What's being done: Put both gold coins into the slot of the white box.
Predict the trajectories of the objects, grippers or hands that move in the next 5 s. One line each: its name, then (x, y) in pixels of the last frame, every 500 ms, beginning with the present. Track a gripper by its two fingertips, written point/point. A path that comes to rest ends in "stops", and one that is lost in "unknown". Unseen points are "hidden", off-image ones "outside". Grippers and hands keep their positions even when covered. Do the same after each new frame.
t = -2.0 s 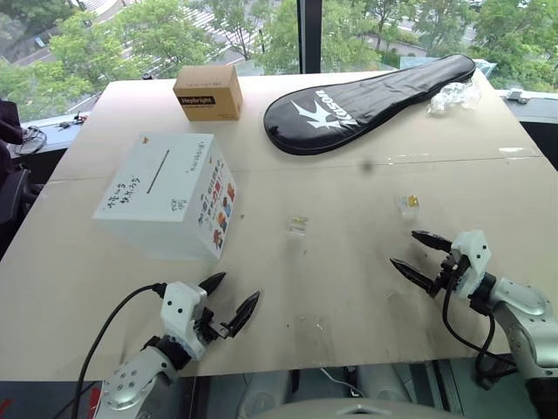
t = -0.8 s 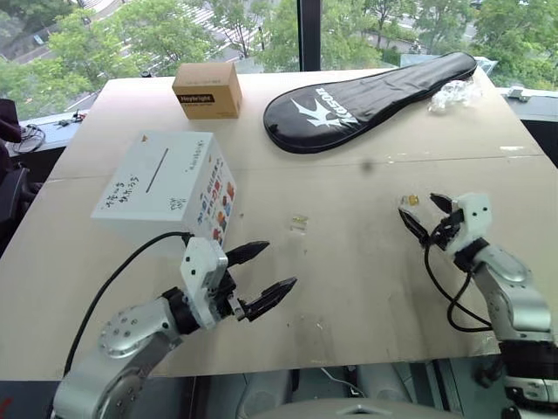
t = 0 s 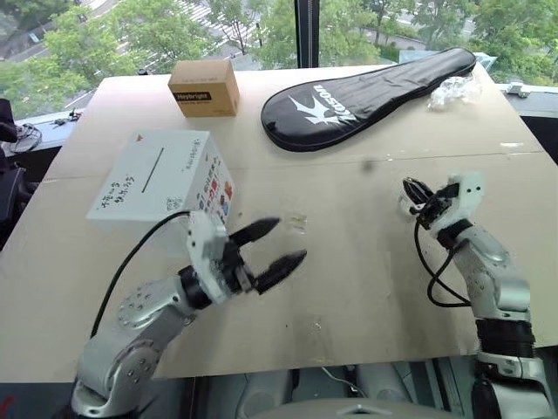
gold coin: (408, 183) (323, 136) (311, 140) (299, 150) (297, 152) (294, 151) (276, 148) (162, 120) (148, 156) (139, 159) (143, 159)
left gripper: (280, 219)/(307, 251) (281, 144)/(289, 155) (278, 137)/(288, 149) (289, 145)/(294, 151) (291, 147)/(295, 152) (288, 149)/(292, 153) (269, 147)/(272, 149) (158, 116)/(162, 119) (145, 155)/(149, 156) (139, 165)/(145, 167) (143, 165)/(148, 167)
right gripper: (404, 182)/(407, 178) (322, 127)/(324, 124) (309, 131)/(312, 127) (296, 141)/(299, 137) (294, 143)/(297, 139) (300, 147)/(305, 142) (338, 160)/(345, 151) (335, 168)/(338, 142) (333, 168)/(337, 142) (334, 163)/(338, 138) (333, 161)/(339, 135)

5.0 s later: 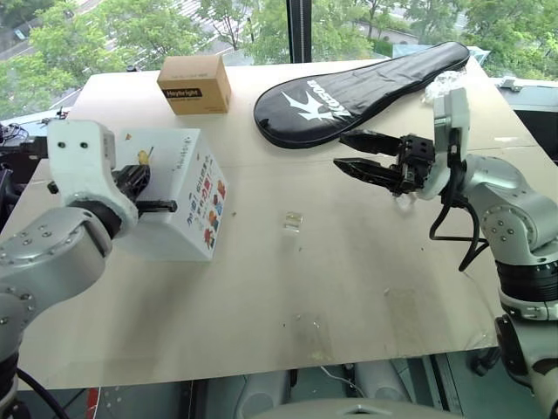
gold coin: (294, 217) (291, 218) (291, 218) (291, 218) (291, 218) (290, 216) (289, 213) (284, 205) (271, 216) (267, 219) (261, 209)
left gripper: (143, 165)/(148, 167) (139, 167)/(144, 168) (174, 183)/(186, 190) (218, 204)/(239, 217) (259, 252)/(284, 270) (241, 256)/(267, 272) (223, 260)/(251, 274) (222, 248)/(246, 257) (258, 218)/(266, 223) (264, 212)/(267, 215) (256, 202)/(259, 204)
right gripper: (333, 161)/(339, 135) (333, 161)/(339, 136) (338, 176)/(344, 153) (344, 196)/(349, 174) (343, 218)/(349, 198) (322, 217)/(326, 203) (301, 215)/(304, 207) (284, 208)/(286, 203) (272, 222)/(274, 215) (267, 224)/(271, 217) (275, 228)/(277, 213)

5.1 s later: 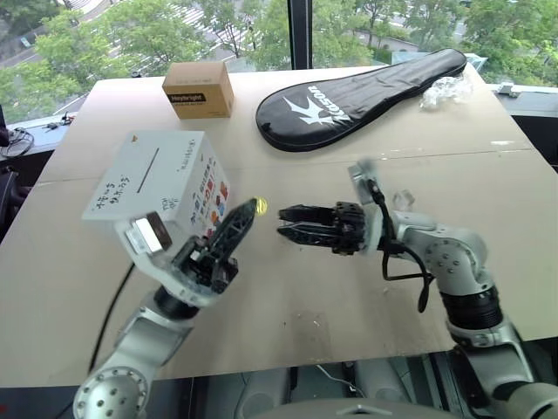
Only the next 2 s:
left gripper: (254, 199)/(257, 202) (122, 140)/(127, 142) (124, 155)/(129, 157) (141, 158)/(146, 160) (144, 137)/(178, 139)
right gripper: (277, 230)/(279, 212) (304, 170)/(310, 144) (304, 161)/(314, 134) (304, 161)/(314, 134) (312, 169)/(319, 143)

